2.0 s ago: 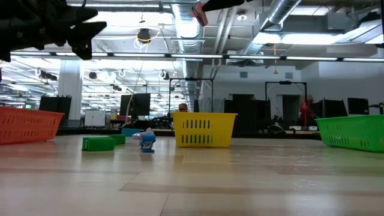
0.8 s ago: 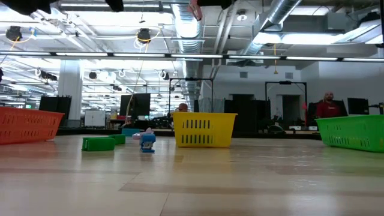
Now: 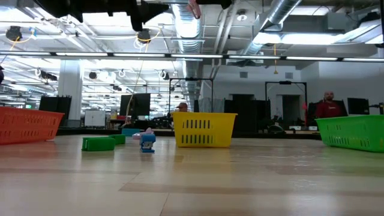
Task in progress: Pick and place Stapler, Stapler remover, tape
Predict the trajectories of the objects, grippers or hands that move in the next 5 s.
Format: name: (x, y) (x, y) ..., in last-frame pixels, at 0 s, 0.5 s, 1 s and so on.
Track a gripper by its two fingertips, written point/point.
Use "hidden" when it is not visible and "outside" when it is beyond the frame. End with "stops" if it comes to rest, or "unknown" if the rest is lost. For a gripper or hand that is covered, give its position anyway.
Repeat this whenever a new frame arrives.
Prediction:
robot's left gripper: (169, 6)/outside (171, 9)/outside (172, 5)/outside (181, 4)/outside (185, 8)/outside (185, 7)/outside (185, 5)/outside (185, 1)/outside outside stops
robot's right gripper: (197, 2)/(197, 2) outside outside outside outside outside outside outside stops

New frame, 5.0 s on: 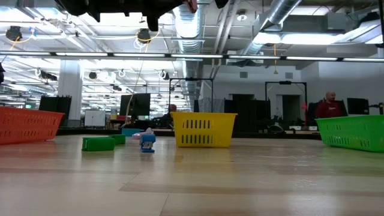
pink stapler: (190, 2) (177, 4) (151, 11) (115, 28) (78, 51) (32, 78) (19, 89) hidden hidden hidden hidden
robot's left gripper: outside (171, 1)/(171, 1) (146, 11)/(146, 11) (116, 26)/(116, 26) (83, 49)/(83, 48) (40, 76)/(40, 76) (31, 87)/(31, 87) (31, 87)/(31, 87) (37, 88)/(35, 82) (76, 66)/(74, 58) (126, 60)/(124, 54)
robot's right gripper: outside outside outside outside outside outside outside outside outside outside (206, 8)/(207, 14)

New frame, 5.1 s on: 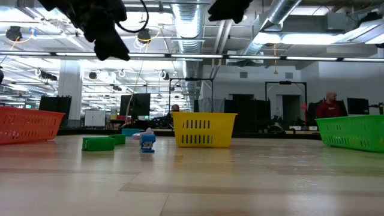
robot's left gripper: (129, 59)/(128, 53) (138, 45)/(137, 38) (142, 24)/(141, 16) (143, 14)/(142, 5) (144, 11)/(144, 3) stops
robot's right gripper: (209, 13)/(209, 19) (215, 31)/(218, 38) (209, 61)/(211, 68) (200, 102)/(203, 110) (193, 103)/(195, 112) (188, 100)/(188, 109) (190, 110)/(194, 119) (188, 113)/(193, 121) (185, 87)/(190, 97) (194, 56)/(196, 62) (200, 37)/(200, 40)

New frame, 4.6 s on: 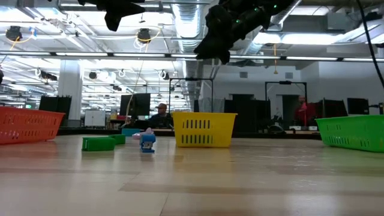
robot's left gripper: (145, 9)/(144, 1) (145, 9)/(144, 0) (146, 9)/(145, 1) (154, 28)/(155, 16) (156, 20)/(157, 7) (158, 30)/(160, 19) (163, 64)/(165, 57) (151, 113)/(148, 115) (147, 119)/(140, 123) (143, 124)/(136, 129) (151, 117)/(146, 120)
robot's right gripper: (195, 52)/(196, 58) (201, 34)/(201, 36) (208, 17)/(208, 17) (215, 13)/(215, 13) (220, 13)/(220, 13) (240, 14)/(240, 14) (248, 16)/(248, 16) (245, 21)/(245, 21) stops

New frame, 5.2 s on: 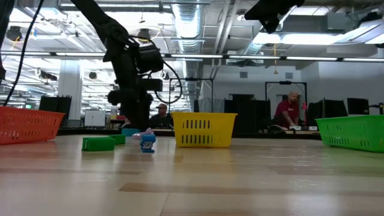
pale pink stapler: (143, 134) (143, 134) (142, 134) (142, 130) (142, 107) (132, 79) (97, 67) (60, 72) (37, 81) (22, 80) (8, 87)
robot's left gripper: (148, 128)/(142, 130) (147, 135)/(140, 138) (146, 137)/(140, 139) (145, 135)/(141, 137) (146, 105)/(145, 106) (138, 75)/(136, 75) (101, 62)/(97, 60) (61, 73)/(54, 69) (45, 80)/(36, 76) (39, 79)/(37, 75) (6, 91)/(8, 89)

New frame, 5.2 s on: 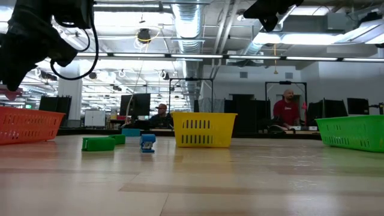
pale pink stapler: (5, 92) (13, 92) hidden hidden hidden hidden hidden hidden hidden hidden hidden
robot's left gripper: (7, 91)/(9, 89) (7, 90)/(14, 85) outside/(7, 79) (49, 67)/(55, 53) (113, 40)/(116, 23) (139, 10)/outside (157, 17)/outside (144, 70)/(134, 52) (126, 115)/(114, 107) (124, 128)/(107, 128) (132, 126)/(109, 128)

